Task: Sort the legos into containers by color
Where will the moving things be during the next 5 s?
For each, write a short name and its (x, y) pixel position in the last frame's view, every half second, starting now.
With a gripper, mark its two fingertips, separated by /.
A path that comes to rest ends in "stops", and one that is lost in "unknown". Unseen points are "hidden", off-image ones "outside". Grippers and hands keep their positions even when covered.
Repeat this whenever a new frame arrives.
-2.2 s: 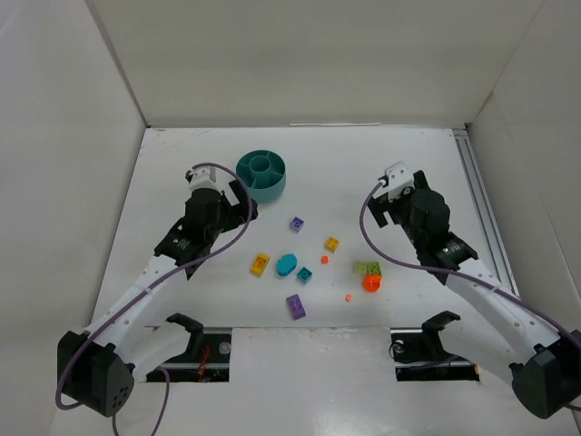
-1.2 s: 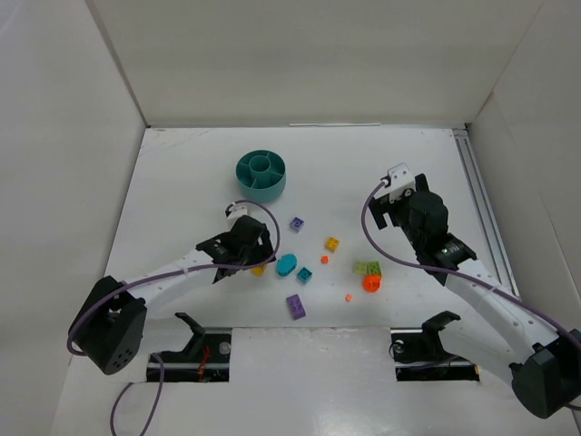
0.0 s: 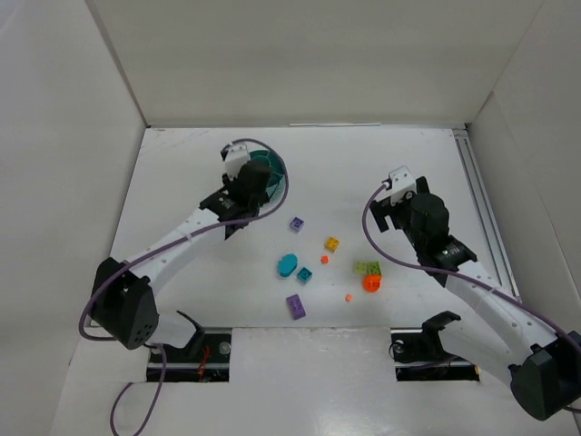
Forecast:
small yellow brick: (332, 243) (332, 243) (332, 243) (332, 243) (332, 243) (332, 243) hidden hidden hidden hidden (320, 224)
robot's left gripper: (247, 194)/(257, 190) (232, 150)/(241, 147) (238, 160)/(247, 157) (230, 163)/(253, 156) (230, 193)/(261, 183) (234, 222)/(264, 214) (235, 221)/(265, 213) (237, 222)/(266, 214) (243, 221)/(272, 215) stops
robot's right gripper: (379, 206)/(410, 191) (385, 209)/(415, 194) (387, 209)/(418, 195) (387, 207)/(418, 193) (348, 229)/(370, 209) (334, 250)/(350, 227) (328, 247)/(341, 228) (329, 245)/(336, 235) (328, 243)/(335, 231) (314, 234)/(326, 218) (317, 224)/(324, 217)

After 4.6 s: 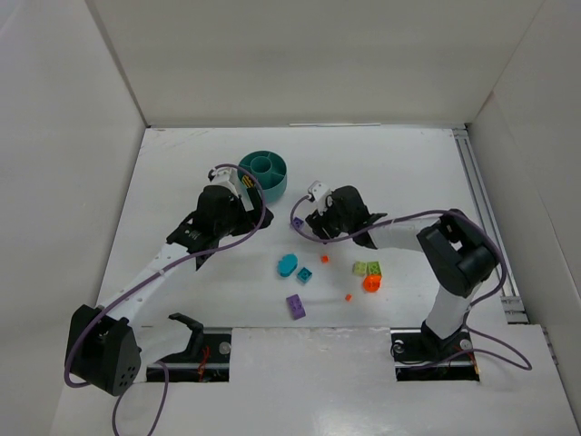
small yellow brick: hidden (320, 224) (309, 219) (308, 219) (309, 226) (310, 227) (312, 223) (309, 216) hidden hidden hidden
robot's left gripper: (243, 221)/(272, 215) (244, 221)/(272, 215) (285, 222)/(308, 227) (296, 229)/(317, 236) (296, 222)/(317, 229) (302, 218)/(317, 225) (311, 223)/(318, 228) (310, 221)/(315, 223) (250, 170)/(256, 168) (242, 163)/(248, 161) (240, 167)/(247, 164)
robot's right gripper: (315, 231)/(328, 216) (317, 227)/(323, 220) (306, 224)/(310, 213) (305, 228)/(309, 215) (305, 235)/(308, 222) (308, 231)/(311, 218) (308, 231)/(311, 217) (308, 232)/(318, 206) (328, 224)/(349, 198) (355, 216)/(378, 196) (358, 217)/(381, 197)

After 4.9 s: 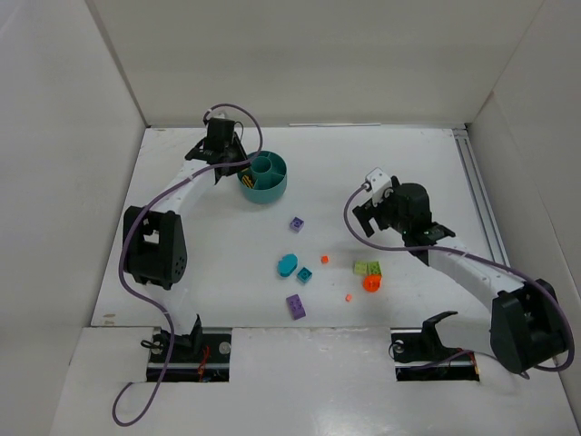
small light purple brick: (297, 223) (297, 223) (297, 223) hidden (297, 223) (296, 223) hidden hidden hidden hidden (271, 185)
robot's left gripper: (241, 166)/(247, 164) (236, 169)/(251, 162) (250, 189)/(280, 186) (278, 215)/(305, 224) (292, 216)/(308, 222) (293, 220)/(301, 223) (294, 211)/(302, 214) (270, 165)/(279, 166) (269, 165)/(278, 166) (263, 166)/(272, 166) (260, 167)/(276, 168)
robot's right gripper: (357, 217)/(381, 197) (358, 214)/(382, 194) (357, 220)/(381, 199) (365, 227)/(389, 207) (367, 229)/(390, 209) (367, 229)/(390, 209) (367, 228)/(391, 208) (370, 227)/(394, 207) stops

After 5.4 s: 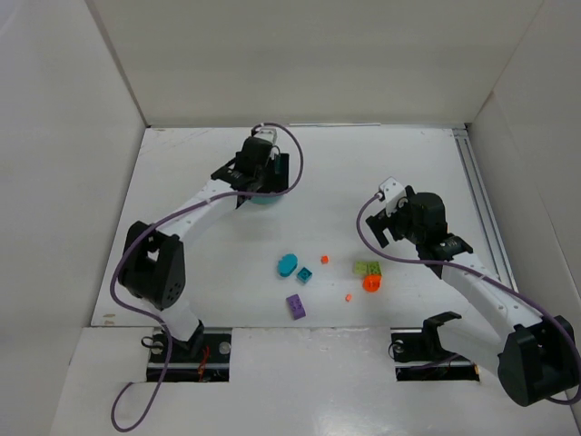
long purple brick: (296, 306) (296, 306) hidden (301, 306) (301, 305) hidden hidden (258, 162) (259, 166) (260, 170) hidden
robot's left gripper: (257, 182)/(285, 184) (281, 275)/(310, 276) (295, 314)/(317, 311) (292, 309)/(310, 304) (298, 306)/(308, 303) (291, 245)/(301, 242) (260, 172)/(269, 167) (259, 168)/(268, 163) (262, 175)/(271, 170) (259, 177)/(267, 172) (255, 184)/(274, 173)
robot's right gripper: (372, 227)/(396, 207) (379, 227)/(407, 211) (387, 232)/(417, 219) (388, 232)/(418, 219) stops

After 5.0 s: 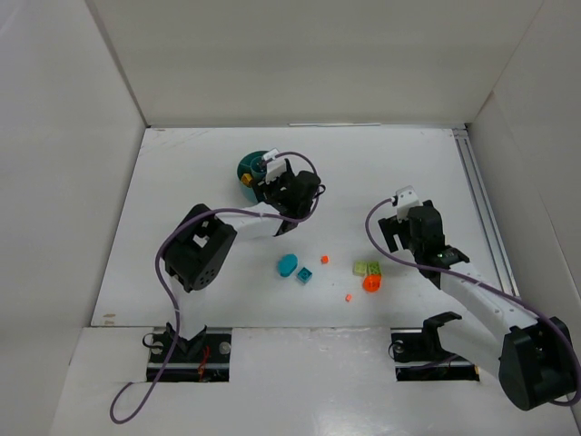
teal oval brick: (288, 265) (288, 265) (288, 265) hidden hidden hidden hidden hidden (259, 170) (257, 160) (257, 163)
robot's left gripper: (255, 183)/(273, 172) (246, 190)/(278, 174) (228, 239)/(258, 224) (227, 247)/(255, 231) (204, 246)/(228, 224) (201, 244)/(225, 221) (201, 245)/(225, 223) (203, 243)/(227, 221) (205, 237)/(229, 216) stops
robot's right gripper: (392, 232)/(422, 221) (363, 236)/(387, 214) (302, 279)/(303, 247) (290, 279)/(285, 247) (287, 276)/(279, 247) (286, 278)/(279, 256) (283, 273)/(278, 259) (276, 205)/(274, 190) (254, 178)/(253, 163) (251, 167)/(251, 152) (252, 170)/(252, 156)

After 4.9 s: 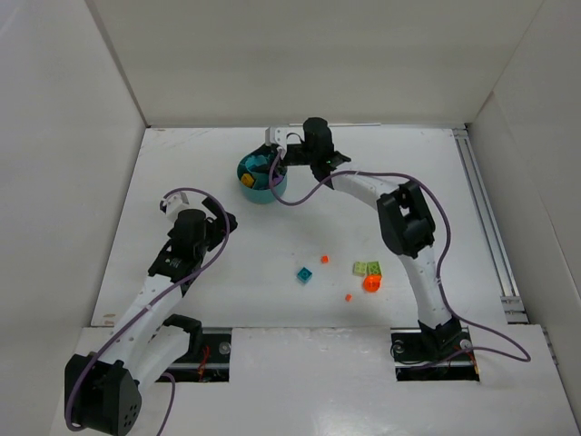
robot's left gripper: (208, 235)/(232, 216) (209, 235)/(234, 216) (216, 236)/(241, 219) (278, 266)/(306, 275) (297, 268)/(318, 279) (303, 271)/(311, 276) (293, 237)/(302, 239) (254, 152)/(264, 151) (255, 162)/(265, 162) (253, 160)/(268, 160) (241, 163)/(274, 162)
robot's right gripper: (251, 169)/(251, 155) (252, 174)/(252, 151) (265, 165)/(269, 139) (348, 188)/(371, 162) (372, 206)/(397, 181) (374, 208)/(399, 183) (379, 209)/(406, 184) (390, 206)/(419, 184) (391, 209)/(420, 188) (391, 210)/(419, 189) (375, 222)/(400, 199)

